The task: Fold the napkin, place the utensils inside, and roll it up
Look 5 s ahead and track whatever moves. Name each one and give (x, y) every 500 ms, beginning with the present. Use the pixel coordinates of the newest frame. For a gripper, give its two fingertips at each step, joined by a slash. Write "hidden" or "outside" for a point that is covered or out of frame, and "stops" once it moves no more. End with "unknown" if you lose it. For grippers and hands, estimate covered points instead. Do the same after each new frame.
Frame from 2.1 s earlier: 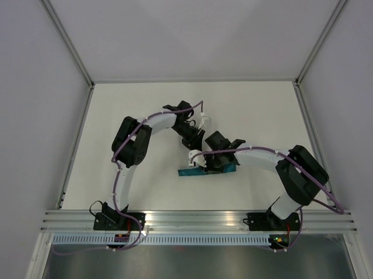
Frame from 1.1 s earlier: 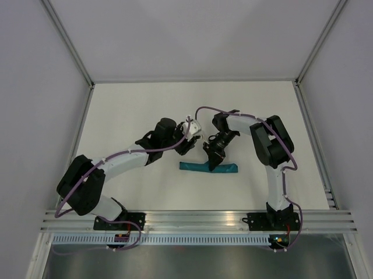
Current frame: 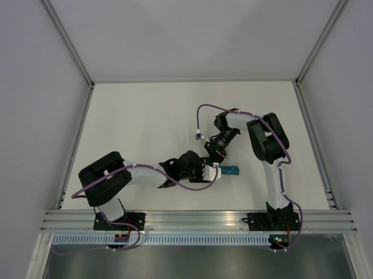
robot's left gripper: (204, 163)/(205, 174) (206, 167)/(206, 170) (208, 170)/(208, 171) (209, 170)/(209, 171) (210, 170)/(210, 170) (210, 168)/(210, 169) (210, 168)/(210, 169) (209, 171)/(209, 171) (208, 172)/(208, 172) (208, 171)/(208, 173) (205, 161)/(206, 164)
robot's right gripper: (211, 170)/(212, 169) (212, 170)/(212, 169) (213, 168)/(214, 165) (231, 142)/(234, 137) (241, 139)/(246, 130) (230, 148)/(234, 137) (214, 173)/(214, 160) (217, 176)/(217, 164) (215, 178)/(214, 167) (212, 173)/(212, 168) (211, 171)/(211, 168)

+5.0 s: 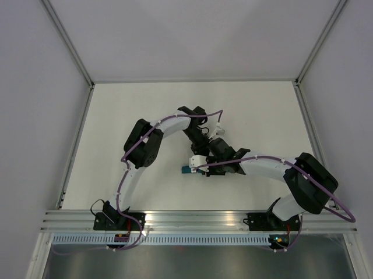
rolled teal napkin: (211, 169) (207, 161) (202, 148) (197, 138) (195, 132) (194, 131) (193, 131) (194, 131) (196, 130) stops
robot's left gripper: (205, 162)/(207, 165) (192, 139)/(195, 141) (177, 122)/(182, 124) (170, 117)/(174, 119) (168, 119)/(172, 121) (168, 119)/(173, 121) (168, 120)/(173, 122) stops
robot's right gripper: (211, 171)/(211, 168) (207, 164)/(208, 161) (202, 150)/(203, 148) (197, 139)/(198, 137) (193, 133)/(196, 132) (191, 132)/(196, 130) (189, 132)/(196, 130) (190, 133)/(197, 130) (191, 132)/(199, 129) (193, 127)/(202, 125) (195, 119)/(205, 117)

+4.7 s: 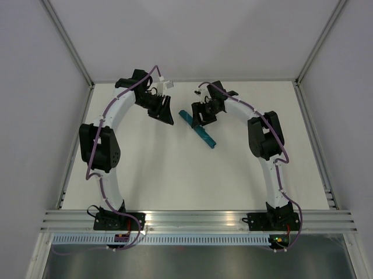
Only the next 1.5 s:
robot's left gripper: (169, 122)/(173, 124) (167, 120)/(172, 122) (156, 113)/(163, 116) (150, 111)/(158, 115)
robot's right gripper: (193, 127)/(202, 125) (203, 111)/(216, 109) (243, 92)/(260, 90) (250, 105)/(267, 103)

